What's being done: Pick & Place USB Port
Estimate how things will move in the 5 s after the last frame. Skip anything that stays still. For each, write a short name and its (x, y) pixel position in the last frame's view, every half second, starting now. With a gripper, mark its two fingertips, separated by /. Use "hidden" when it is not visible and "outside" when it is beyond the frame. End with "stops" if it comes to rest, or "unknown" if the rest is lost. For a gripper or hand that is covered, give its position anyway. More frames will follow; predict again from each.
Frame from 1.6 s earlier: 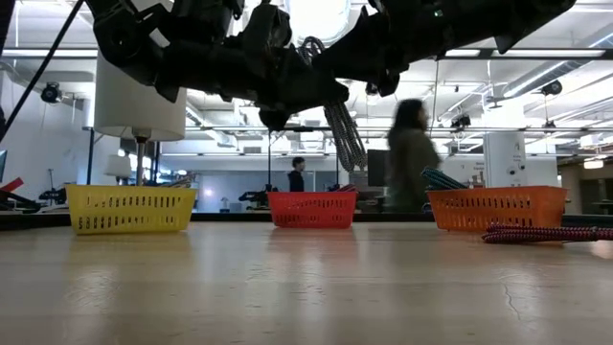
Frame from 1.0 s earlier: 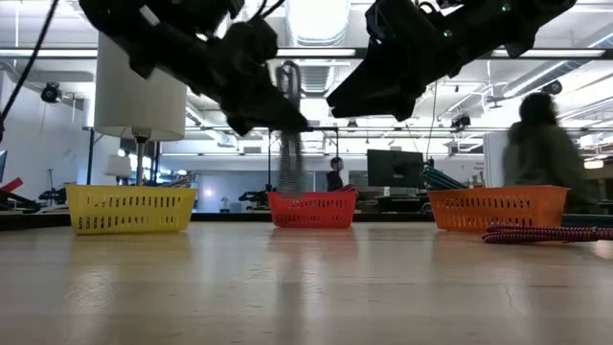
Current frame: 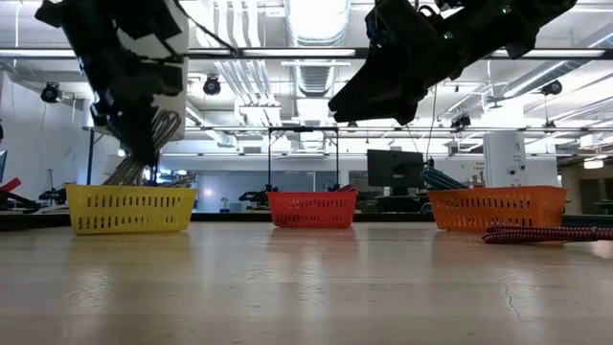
gray braided cable bundle: (137, 158) (142, 172) (147, 186) (150, 195) stops
red braided cable bundle: (559, 235) (559, 235) (559, 235) (559, 235) (559, 235) (559, 235) (559, 235) (552, 210) (542, 179) (506, 133) (430, 62)
robot's left gripper: (152, 157)/(153, 157) (141, 173)/(142, 174) (144, 179)/(146, 184) (192, 137)/(199, 137) (237, 119)/(242, 117) (234, 132)/(238, 130) (232, 136)/(237, 134) (232, 136)/(236, 134) (237, 131)/(242, 129) (240, 129)/(245, 125) (302, 77)/(304, 67)
robot's right gripper: (330, 108)/(335, 117) (339, 122)/(343, 130) (339, 122)/(342, 130) (340, 119)/(342, 129) (364, 131)/(364, 140) (473, 159)/(468, 167) (571, 213)/(572, 213) (574, 239)/(572, 235) (562, 237)/(562, 236) (448, 87)/(448, 88) (389, 2)/(389, 4)

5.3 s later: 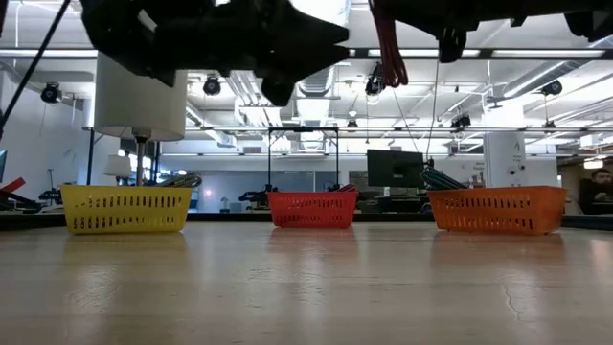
red braided cable bundle: (384, 19) (380, 20) (377, 21) (375, 34) (349, 95) (329, 140) (315, 171) (308, 173) (312, 188) (314, 197) (314, 197)
robot's left gripper: (344, 58)/(345, 43) (378, 56)/(380, 41) (380, 39)/(381, 29) (380, 48)/(380, 46) (349, 109)/(349, 108) (315, 140)/(316, 140) (304, 179)/(304, 179) (296, 180)/(297, 181) (295, 179)/(300, 183) (297, 119)/(301, 120) (256, 56)/(256, 55)
robot's right gripper: (376, 5)/(376, 6) outside outside outside/(365, 4) (386, 11)/(389, 24) (396, 9)/(399, 23) (397, 9)/(399, 23) (396, 10)/(399, 23) (396, 10)/(399, 23) outside/(424, 11) (486, 39)/(471, 54)

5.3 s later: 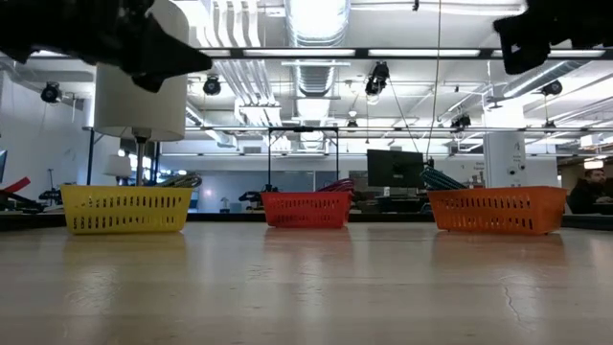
robot's left gripper: (213, 61)/(213, 60) (181, 75)/(181, 74) (169, 76)/(168, 74) (160, 62)/(158, 60) (146, 82)/(145, 81) (145, 87)/(143, 86) stops
robot's right gripper: (519, 11)/(492, 31) outside/(522, 16) (566, 2)/(530, 21) (552, 27)/(521, 42) (557, 51)/(525, 65) stops

